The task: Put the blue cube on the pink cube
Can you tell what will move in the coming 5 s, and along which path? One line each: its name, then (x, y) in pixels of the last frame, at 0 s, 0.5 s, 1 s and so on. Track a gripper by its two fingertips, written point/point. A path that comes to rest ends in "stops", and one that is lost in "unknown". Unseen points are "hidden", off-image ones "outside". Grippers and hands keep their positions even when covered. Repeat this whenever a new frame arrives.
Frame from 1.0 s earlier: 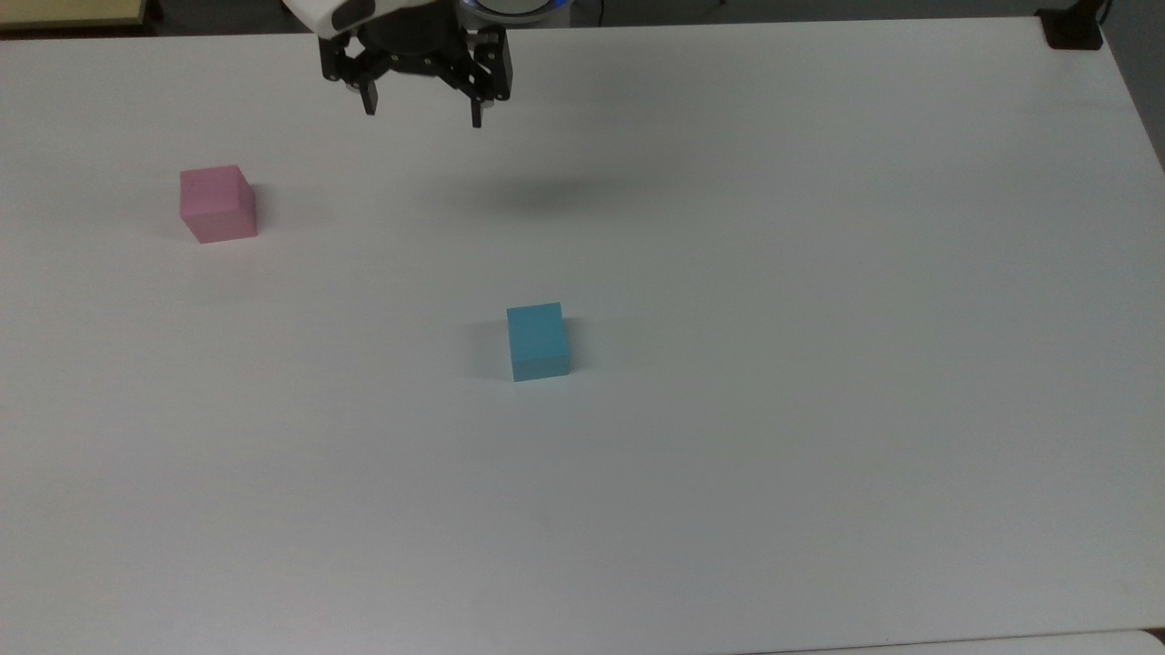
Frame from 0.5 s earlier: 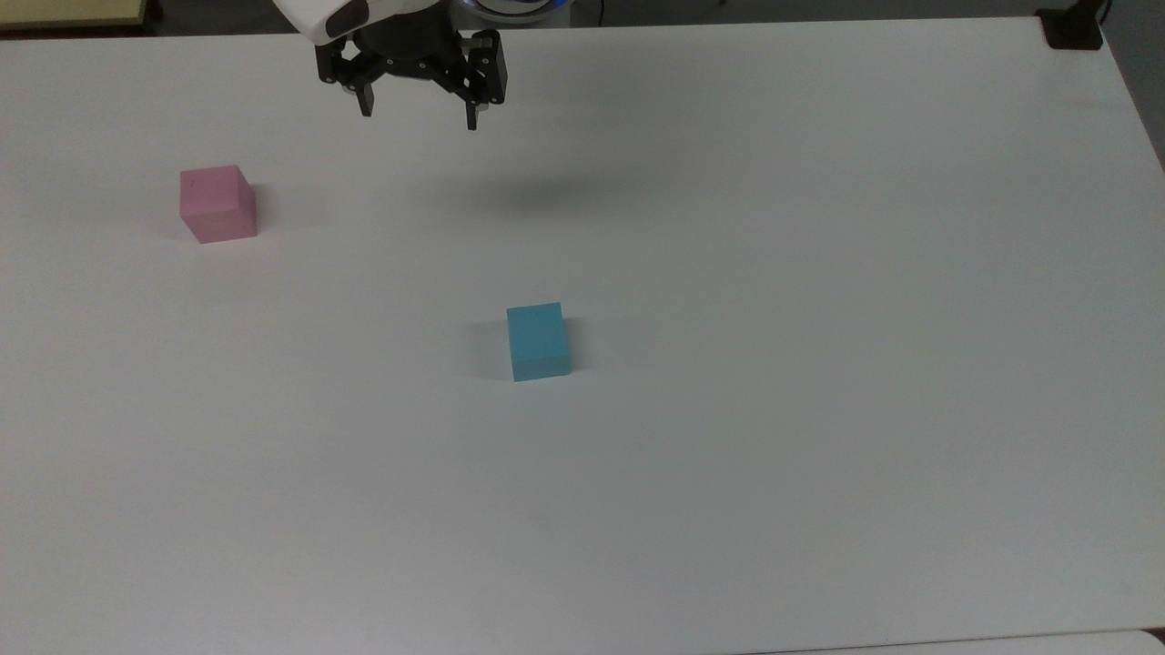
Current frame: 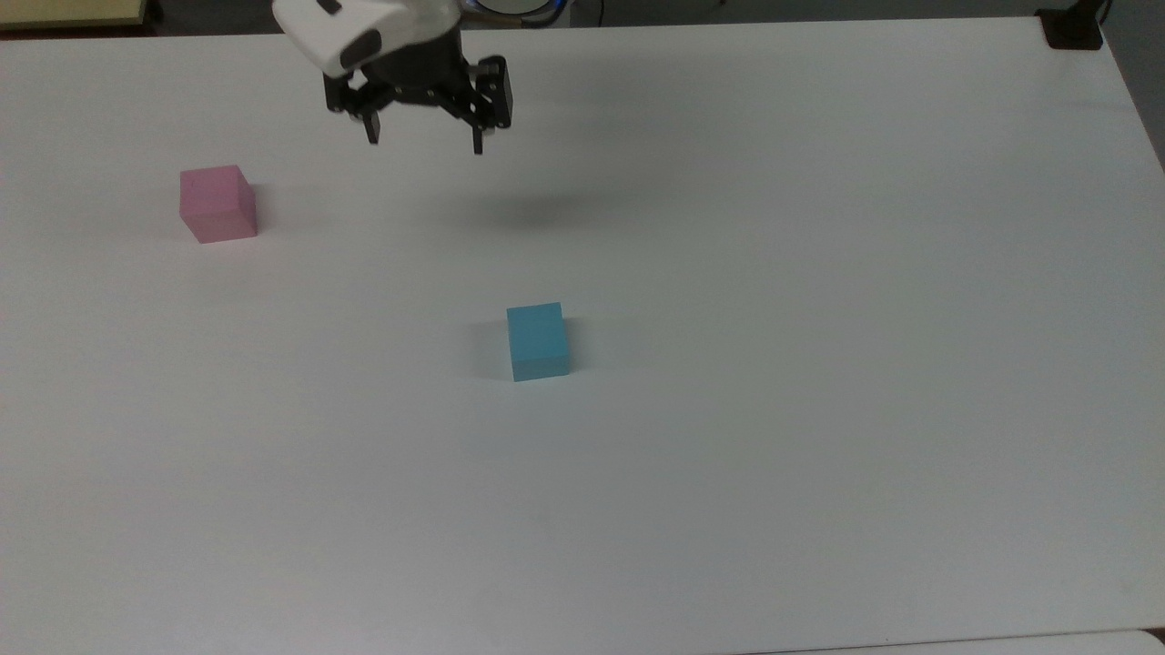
blue cube: (539, 342) (539, 342) (539, 342) (537, 343) (518, 339) (368, 269) (241, 195) (191, 170) (190, 175) stops
black robot gripper: (375, 142)/(479, 153) (440, 266)/(534, 264) (482, 317)/(570, 311) (501, 334)/(583, 329) (490, 331)/(549, 329) (340, 251)/(405, 260) (206, 175)/(276, 185) (154, 150)/(225, 159) (140, 155)/(222, 153) (156, 124)/(257, 114) (222, 86)/(331, 87)

